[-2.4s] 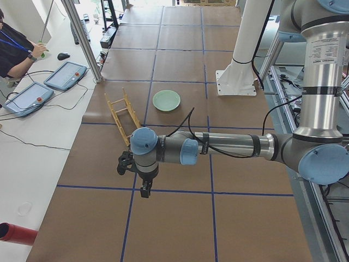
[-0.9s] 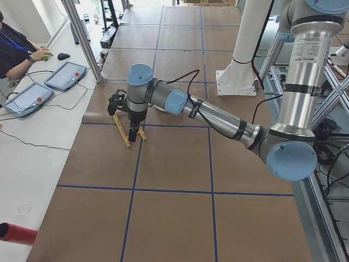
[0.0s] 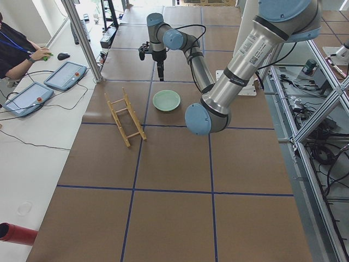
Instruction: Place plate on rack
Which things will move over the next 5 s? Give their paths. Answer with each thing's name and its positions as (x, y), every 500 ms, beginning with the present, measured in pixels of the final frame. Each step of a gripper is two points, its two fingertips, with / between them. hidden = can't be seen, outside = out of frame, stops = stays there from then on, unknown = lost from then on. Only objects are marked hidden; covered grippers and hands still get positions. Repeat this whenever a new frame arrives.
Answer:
light green plate: (166, 100) (166, 100) (166, 100) (166, 100) (166, 100) (166, 100) (166, 101) (166, 101) (167, 100) (169, 98) (172, 96)
robot's left gripper: (161, 82)/(162, 72) (165, 85)/(164, 77) (165, 93)/(164, 85) (164, 96)/(163, 88) (165, 96)/(164, 89) (166, 96)/(165, 90) (166, 95)/(166, 91) (166, 93)/(166, 92) (166, 94)/(166, 92) (167, 92)/(167, 92) (170, 86)/(170, 86)

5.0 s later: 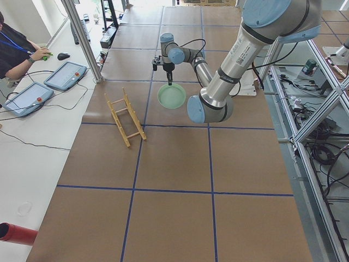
light green plate: (172, 96) (166, 88) (161, 81) (158, 75) (157, 72) (152, 75) (143, 77) (132, 77) (120, 77) (114, 78) (111, 80)
robot's left gripper: (170, 86)/(170, 85) (167, 79)/(167, 79) (156, 67)/(156, 67) (157, 60)/(157, 60) (157, 56)/(157, 56) (155, 56)/(155, 56) (148, 68)/(148, 68) (133, 69)/(133, 68) (121, 60)/(121, 60) (115, 61)/(115, 60) (110, 63)/(110, 63)

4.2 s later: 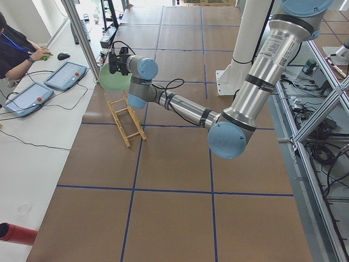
light green plate: (115, 77) (112, 79) (110, 81) (109, 84) (111, 87) (113, 89) (115, 92) stops
robot's left gripper: (118, 60)/(118, 59) (112, 61)/(112, 60) (110, 66)/(110, 65) (111, 67)/(111, 67) (112, 70)/(112, 70) (114, 75)/(114, 74) (115, 78)/(115, 77) (115, 79)/(115, 79) (115, 81)/(115, 78) (116, 87)/(115, 73) (113, 90)/(113, 74)

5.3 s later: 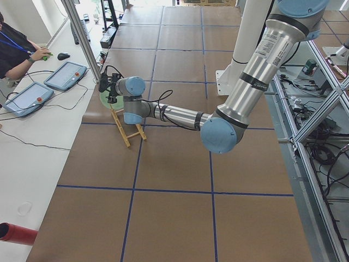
robot's left gripper: (108, 97)/(111, 81) (109, 115)/(116, 100) (123, 133)/(130, 119) (129, 152)/(133, 137) (130, 183)/(135, 165) (146, 199)/(150, 179) (156, 198)/(160, 178) stops

